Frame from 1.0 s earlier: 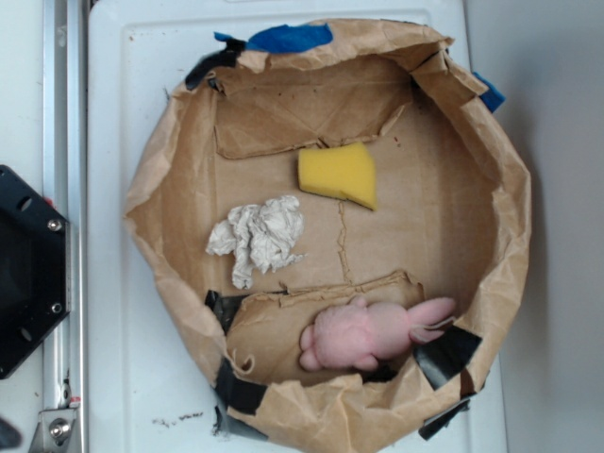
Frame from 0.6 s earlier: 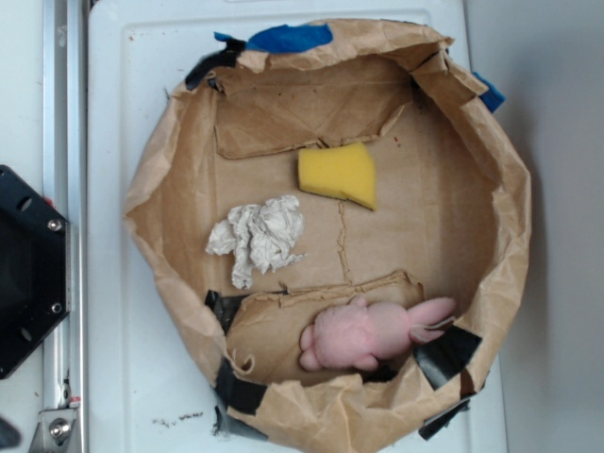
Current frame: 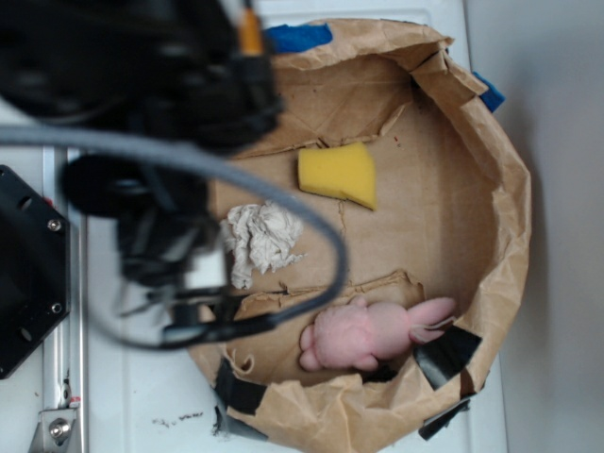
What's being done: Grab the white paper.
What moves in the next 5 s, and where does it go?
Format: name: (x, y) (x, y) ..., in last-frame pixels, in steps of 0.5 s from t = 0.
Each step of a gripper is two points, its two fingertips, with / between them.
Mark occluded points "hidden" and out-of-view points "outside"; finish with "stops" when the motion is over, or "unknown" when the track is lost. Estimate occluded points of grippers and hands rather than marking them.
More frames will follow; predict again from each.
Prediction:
crumpled white paper: (259, 239) (259, 239) (259, 239) (259, 239) (259, 239) (259, 239) (260, 238) (260, 238) (257, 236) (257, 224) (265, 179)
robot's right gripper: (189, 118)/(198, 261) (275, 140)/(273, 266) (276, 140)/(273, 265) (258, 154)/(256, 269) (248, 176)/(252, 279) (249, 183)/(256, 281) (262, 204)/(273, 295) (281, 203)/(291, 287) (285, 210)/(291, 273) (285, 203)/(292, 262) (315, 137)/(331, 212)

